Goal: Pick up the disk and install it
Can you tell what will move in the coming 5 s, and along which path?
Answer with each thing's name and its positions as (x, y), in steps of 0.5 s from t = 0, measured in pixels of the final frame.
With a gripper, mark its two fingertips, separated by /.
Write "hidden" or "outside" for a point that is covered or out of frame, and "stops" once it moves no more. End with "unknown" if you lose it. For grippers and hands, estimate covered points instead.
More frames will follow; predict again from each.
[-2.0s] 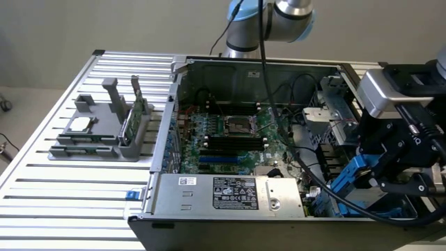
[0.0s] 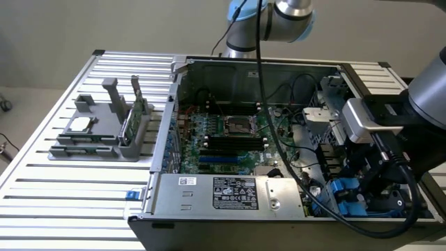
gripper: (341, 183)/(347, 199) (339, 179)/(347, 200) (340, 175)/(348, 196) (344, 173)/(353, 193) (349, 177)/(355, 191) (355, 180)/(362, 194) (358, 182)/(365, 196) (361, 181)/(368, 195) (364, 181)/(371, 194) (368, 186)/(369, 187) (366, 188)/(366, 189)

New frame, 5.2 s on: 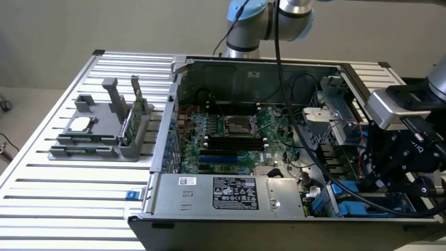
gripper: (365, 189)/(365, 190) (364, 190)/(364, 190) (371, 184)/(372, 184) (377, 178)/(377, 179) (376, 178)/(377, 179) (376, 178)/(377, 178) (376, 178)/(377, 178) (376, 178)/(377, 179) (373, 172)/(380, 184) stops

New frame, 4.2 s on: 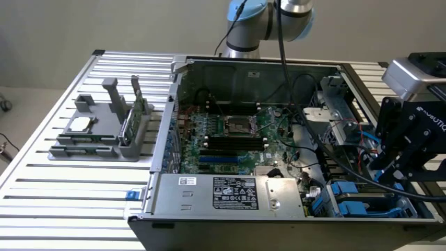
gripper: (373, 172)/(380, 184) (374, 171)/(381, 183) (375, 170)/(381, 182) (377, 167)/(382, 179) (381, 164)/(385, 176) (385, 160)/(389, 172) (389, 156)/(392, 167) (392, 152)/(395, 164) (395, 149)/(397, 160) (398, 146)/(399, 157) (400, 144)/(400, 154)

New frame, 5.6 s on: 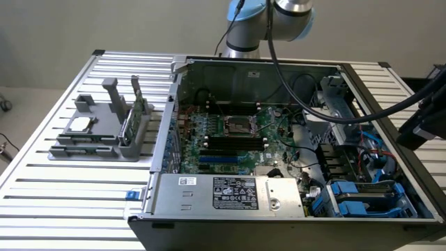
gripper: (402, 142)/(400, 152) (402, 142)/(399, 151) (402, 141)/(398, 149) (402, 140)/(397, 148) (402, 139)/(396, 146) (402, 138)/(395, 145) (402, 138)/(394, 143) (403, 137)/(393, 142) stops

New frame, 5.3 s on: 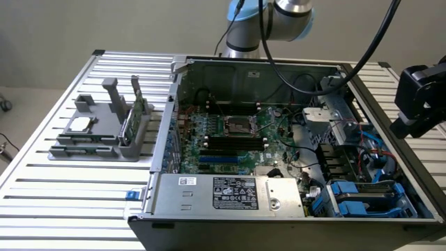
gripper: (405, 139)/(392, 140) (405, 140)/(392, 140) (405, 141)/(391, 140) (405, 142)/(390, 140) (405, 144)/(390, 141) (404, 145)/(389, 141) (404, 147)/(389, 142) (403, 150)/(388, 144) (403, 153)/(388, 147) (406, 156)/(391, 150) (403, 160)/(389, 153)

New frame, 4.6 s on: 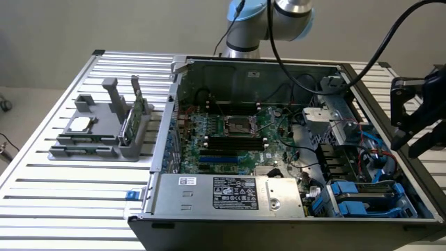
gripper: (405, 157)/(391, 151) (403, 160)/(388, 154) (400, 164)/(386, 157) (397, 167)/(383, 160) (394, 170)/(381, 163) (392, 174)/(379, 166) (390, 176)/(378, 168) (393, 178)/(380, 170) (397, 180)/(384, 171) stops

